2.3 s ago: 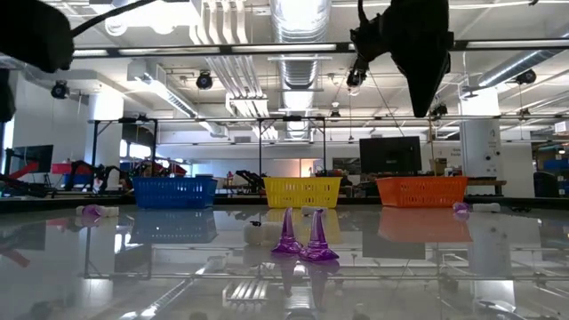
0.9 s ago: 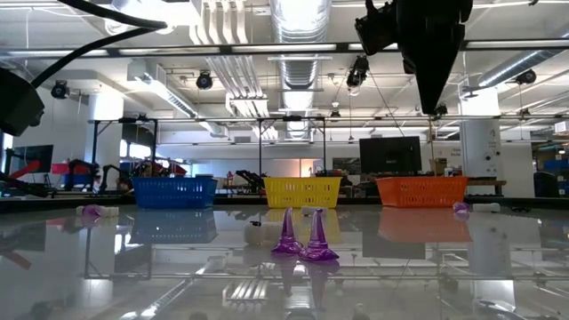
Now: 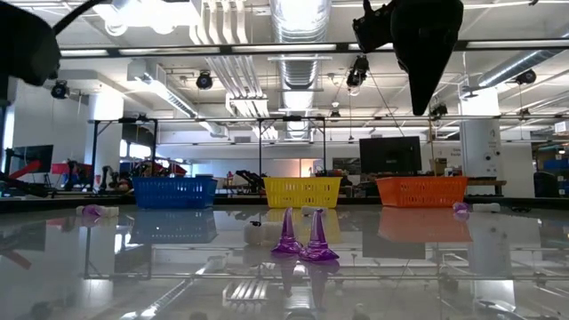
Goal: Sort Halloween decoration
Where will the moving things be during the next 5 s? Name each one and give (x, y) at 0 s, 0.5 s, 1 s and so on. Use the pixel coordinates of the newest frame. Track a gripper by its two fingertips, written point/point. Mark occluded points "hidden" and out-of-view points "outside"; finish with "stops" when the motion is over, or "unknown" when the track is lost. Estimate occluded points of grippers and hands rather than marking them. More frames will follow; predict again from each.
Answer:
purple plastic witch hat: hidden (51, 120) (164, 103) (197, 105) (207, 94) (217, 83) (215, 83) stops
robot's left gripper: outside (52, 125)/(52, 125) (159, 110)/(159, 110) (191, 116)/(191, 116) (218, 82)/(218, 82) (212, 90)/(212, 90) (210, 90)/(210, 90) stops
robot's right gripper: (420, 116)/(420, 116) (395, 111)/(395, 111) (344, 95)/(344, 95) (298, 88)/(299, 88) (291, 100)/(292, 100) (289, 111)/(290, 112) (286, 110)/(287, 110) (286, 110)/(287, 110) (286, 110)/(288, 112) (281, 108)/(293, 116) (280, 110)/(292, 118)

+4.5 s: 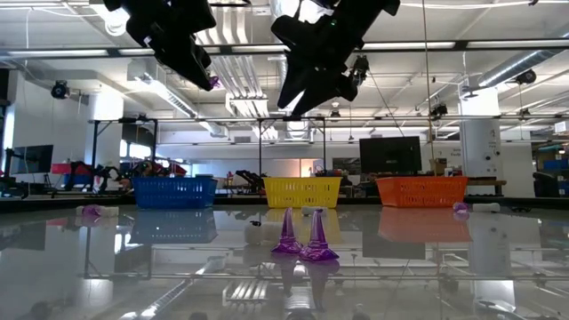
purple plastic witch hat: (212, 82) (212, 81) (216, 72) (221, 74) (225, 78) (229, 82) (230, 82) (231, 82) stops
robot's left gripper: (207, 89)/(207, 89) (207, 88)/(207, 88) (211, 78)/(211, 78) (214, 84)/(214, 84) (221, 88)/(221, 88) (224, 89)/(224, 89) (222, 90)/(222, 90) (225, 89)/(225, 89) (228, 86)/(228, 86) stops
robot's right gripper: (281, 108)/(293, 116) (280, 110)/(292, 118) (236, 61)/(244, 76) (226, 63)/(234, 76) (225, 68)/(231, 79) (227, 72)/(234, 83) (231, 79)/(236, 86) (231, 79)/(234, 83) (233, 81)/(234, 81) stops

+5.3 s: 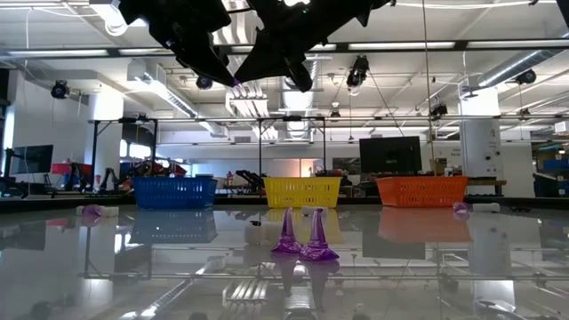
purple plastic witch hat: (236, 82) (253, 100) (323, 139) hidden hidden hidden hidden hidden hidden hidden hidden
white toy bone: (485, 208) (485, 208) (485, 208) (485, 208) (485, 208) (485, 208) (485, 208) (485, 208) (485, 208) (487, 208) (467, 181)
robot's left gripper: (232, 85)/(230, 82) (230, 85)/(228, 84) (217, 75)/(215, 74) (199, 77)/(197, 76) (196, 80)/(194, 79) (195, 84)/(194, 83) (195, 85)/(194, 85) (194, 82)/(193, 82) (194, 82)/(193, 82) (194, 81)/(193, 81) (193, 62)/(192, 61)
robot's right gripper: (237, 78)/(237, 79) (256, 98)/(256, 98) (327, 142)/(327, 142) (380, 143)/(381, 143) (415, 155)/(415, 155) (421, 162)/(425, 159) (438, 144)/(447, 142) (467, 164)/(476, 161) (478, 202)/(487, 200) (494, 218)/(498, 217) (471, 185)/(473, 185)

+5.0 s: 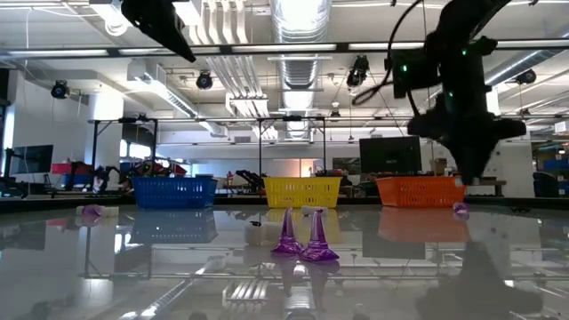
white toy bone: (467, 181) (346, 139) (333, 156) hidden hidden hidden hidden hidden hidden hidden hidden
robot's left gripper: (193, 62)/(192, 61) (192, 69)/(191, 69) (189, 70)/(188, 70) (185, 73)/(184, 73) (178, 74)/(177, 74) stops
robot's right gripper: (471, 185)/(473, 185) (344, 143)/(344, 144) (330, 160)/(331, 161) (337, 155)/(347, 158) (388, 105)/(400, 110) (469, 86)/(485, 91) outside outside outside outside outside

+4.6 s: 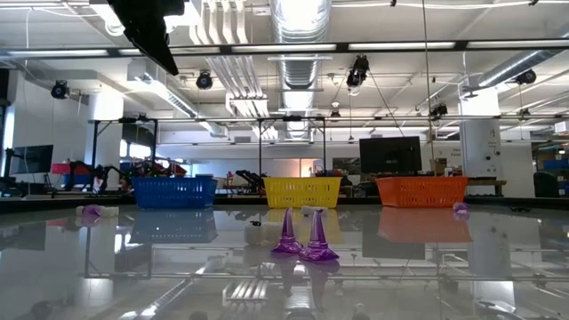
black toy spider: hidden hidden (429, 101) (358, 84) (276, 64) (264, 62) (262, 60) (263, 60) (259, 65) (246, 84) (221, 117)
robot's left gripper: (175, 74)/(175, 73) (175, 74)/(175, 73) (176, 70)/(175, 68) (185, 73)/(182, 69) (222, 86)/(219, 81) (248, 69)/(243, 62) (255, 63)/(249, 55) (266, 56)/(260, 48) (264, 55)/(264, 54) (258, 67)/(258, 67) (217, 117)/(217, 117)
robot's right gripper: outside outside (524, 113)/(524, 113) (340, 96)/(340, 97) (271, 67)/(271, 67) (263, 64)/(264, 65) (262, 63)/(263, 63) (262, 62)/(262, 63) (261, 61)/(261, 62) (258, 56)/(265, 65) (279, 66)/(287, 77)

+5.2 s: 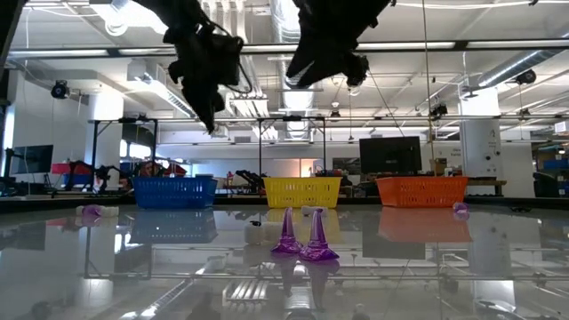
black toy spider: (211, 131) (196, 159) (188, 176) hidden hidden hidden hidden hidden hidden hidden hidden
robot's left gripper: (209, 127)/(209, 127) (190, 161)/(190, 161) (183, 176)/(183, 175) (172, 148)/(172, 143) (150, 112)/(151, 105) (61, 107)/(64, 99) (52, 102)/(47, 92) outside outside outside outside
robot's right gripper: (288, 79)/(297, 88) (322, 112)/(330, 117) (330, 118)/(337, 122) (329, 118)/(335, 122) (329, 118)/(334, 122) (329, 119)/(335, 123) (339, 121)/(348, 126) (356, 119)/(365, 124) (354, 116)/(363, 122) stops

